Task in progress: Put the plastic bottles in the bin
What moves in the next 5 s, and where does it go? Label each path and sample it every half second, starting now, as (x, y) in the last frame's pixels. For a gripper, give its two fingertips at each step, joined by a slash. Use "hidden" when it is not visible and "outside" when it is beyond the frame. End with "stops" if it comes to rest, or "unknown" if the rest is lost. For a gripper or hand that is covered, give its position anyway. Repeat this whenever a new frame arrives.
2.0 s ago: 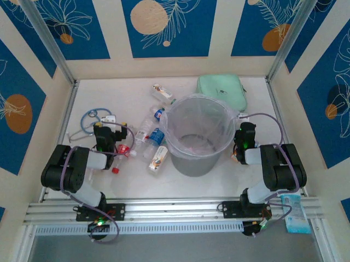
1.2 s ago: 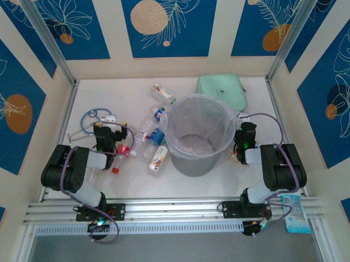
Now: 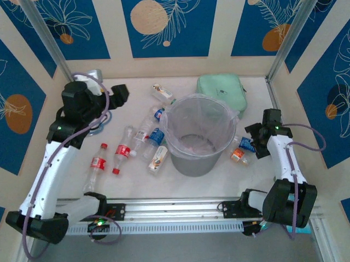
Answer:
blue-capped water bottle: (250, 146) (250, 146) (249, 145) (261, 113) (272, 82) (197, 108) (197, 134) (196, 136) (194, 138) stops
red-label cola bottle: (124, 149) (124, 149) (124, 149) (124, 149) (124, 149) (124, 149) (124, 149) (121, 149) stops
robot's left gripper: (107, 90)/(125, 87) (159, 101)/(173, 103) (166, 111)/(180, 114) (165, 114)/(179, 117) (168, 118)/(180, 120) (163, 118)/(175, 119) (161, 116)/(174, 117) (162, 117)/(174, 117) (155, 111)/(170, 112) (100, 117)/(120, 115) (82, 163)/(98, 155)
robot's right gripper: (250, 134)/(258, 152) (252, 137)/(258, 154) (250, 140)/(255, 152) (263, 129)/(267, 136) (270, 84)/(276, 89) (196, 106)/(203, 105) (195, 136)/(201, 133) (191, 145)/(203, 141) (190, 133)/(205, 128) (189, 119)/(206, 111) (199, 95)/(216, 91)

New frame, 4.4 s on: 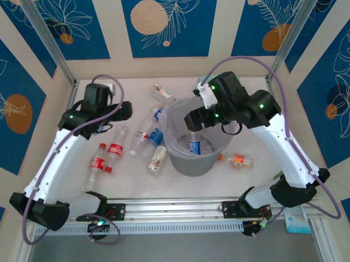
red-label cola bottle: (95, 169) (96, 168) (97, 167) (98, 162) (98, 131) (138, 108) (155, 100) (168, 90) (197, 102) (198, 131) (193, 140)
robot's left gripper: (108, 109)/(128, 107) (82, 160)/(99, 152) (89, 169)/(105, 158) (93, 166)/(104, 158) (93, 133)/(102, 128) (138, 97)/(146, 98) (157, 103)/(165, 106) (147, 96)/(165, 103) (108, 135)/(127, 130) (108, 152)/(122, 148) (109, 152)/(123, 148)
robot's right gripper: (189, 121)/(205, 114) (197, 97)/(214, 92) (204, 96)/(220, 93) (202, 96)/(218, 93) (195, 94)/(209, 92) (171, 93)/(182, 91) (159, 88)/(169, 87) (170, 74)/(177, 73) (199, 80)/(209, 77) (194, 125)/(202, 123) (192, 129)/(202, 128)

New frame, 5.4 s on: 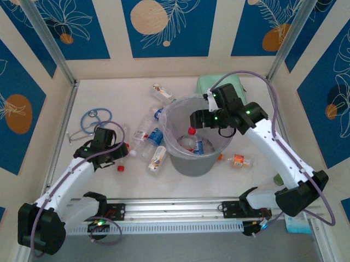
red-label cola bottle: (189, 144) (187, 147) (190, 149) (199, 148) (200, 152) stops
red-label cola bottle: (122, 146) (122, 146) (122, 146) (122, 146) (114, 134) (121, 109) (132, 90) (157, 92) (171, 87) (185, 82) (201, 101)
robot's left gripper: (110, 154)/(123, 149) (110, 156)/(124, 151) (112, 161)/(126, 156) (115, 161)/(126, 157) (110, 149)/(118, 147) (109, 108)/(117, 107) (128, 112)/(135, 113) (150, 108)/(157, 110) (156, 105)/(162, 107) (140, 108)/(158, 112) (126, 136)/(143, 136)
robot's right gripper: (194, 121)/(210, 119) (201, 104)/(222, 104) (208, 99)/(230, 101) (199, 110)/(220, 104) (206, 103)/(228, 98) (169, 71)/(187, 69) (141, 71)/(155, 69) (162, 69)/(171, 68) (174, 65)/(181, 64) (197, 63)/(204, 60) (212, 86)/(220, 84)

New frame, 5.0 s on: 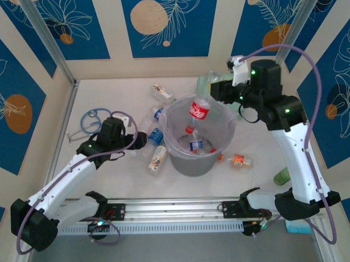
red-label cola bottle: (202, 103) (191, 131) (188, 134) (186, 137) stops
white-capped bottle with red and white label: (142, 135) (142, 135) (142, 134) (142, 133) (141, 133) (142, 127) (149, 112) (160, 98) (165, 92) (169, 85) (174, 85)
robot's left gripper: (126, 136)/(143, 136) (126, 142)/(141, 141) (131, 141)/(143, 141) (131, 141)/(144, 140) (131, 141)/(144, 141) (133, 139)/(141, 139) (138, 124)/(143, 123) (148, 114)/(151, 116) (150, 117)/(153, 119) (151, 116)/(157, 122) (146, 120)/(156, 128)
robot's right gripper: (212, 85)/(221, 83) (197, 117)/(205, 115) (196, 121)/(204, 121) (193, 127)/(206, 126) (200, 119)/(218, 118) (199, 114)/(216, 110) (194, 110)/(212, 104) (172, 93)/(188, 86) (169, 87)/(179, 83) (172, 84)/(177, 82) (192, 59)/(198, 56)

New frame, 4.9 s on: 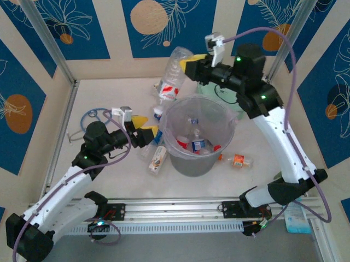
white-capped bottle with red and white label: (172, 81) (180, 101) (189, 121) (191, 134) (188, 136) stops
wide bottle with blue label: (151, 141) (151, 141) (151, 141) (151, 140) (151, 140) (151, 140) (148, 141) (146, 133) (152, 123) (165, 124) (166, 125)
tea bottle with white label and green neck: (159, 157) (159, 157) (159, 157) (159, 157) (159, 157) (159, 157) (159, 157) (159, 157) (156, 156) (148, 155) (142, 156)
small Pepsi bottle: (161, 115) (161, 115) (161, 115) (161, 115) (161, 115) (161, 115) (161, 115) (161, 115) (159, 113) (155, 110) (151, 105)
robot's left gripper: (148, 119)/(157, 127) (134, 134)/(149, 136) (132, 146)/(147, 147) (133, 151)/(148, 151) (135, 151)/(148, 152) (134, 153)/(148, 153) (130, 155)/(140, 155) (127, 147)/(137, 147) (132, 134)/(140, 134) (131, 121)/(137, 121) (124, 126)/(141, 126)
robot's right gripper: (183, 62)/(189, 59) (221, 76)/(227, 73) (204, 103)/(208, 101) (194, 122)/(197, 120) (189, 124)/(192, 122) (190, 122)/(203, 116) (204, 105)/(218, 100) (216, 95)/(228, 98) (204, 96)/(215, 96) (183, 89)/(195, 84) (193, 92)/(207, 88)

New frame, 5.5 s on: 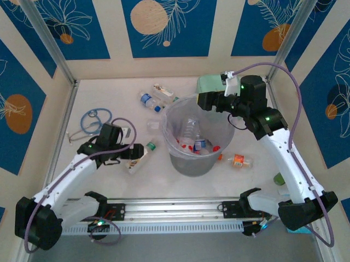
tea bottle with white label and green neck: (141, 157) (140, 155) (136, 145) (143, 115) (146, 107) (148, 105) (175, 97) (199, 93) (191, 110) (200, 115) (205, 118)
robot's left gripper: (123, 150)/(141, 150) (123, 169)/(141, 168) (125, 165)/(136, 164) (130, 130)/(140, 130) (138, 125)/(147, 127) (138, 125)/(150, 127) (131, 131)/(148, 133) (136, 134)/(153, 135) (137, 136)/(154, 137) stops
robot's right gripper: (199, 96)/(214, 94) (201, 96)/(215, 96) (199, 96)/(213, 96) (190, 89)/(202, 88) (158, 89)/(168, 87) (152, 88)/(155, 87) (179, 63)/(185, 60) (200, 77)/(208, 73) (189, 92)/(195, 90) (193, 92)/(200, 90) (207, 110)/(214, 108)

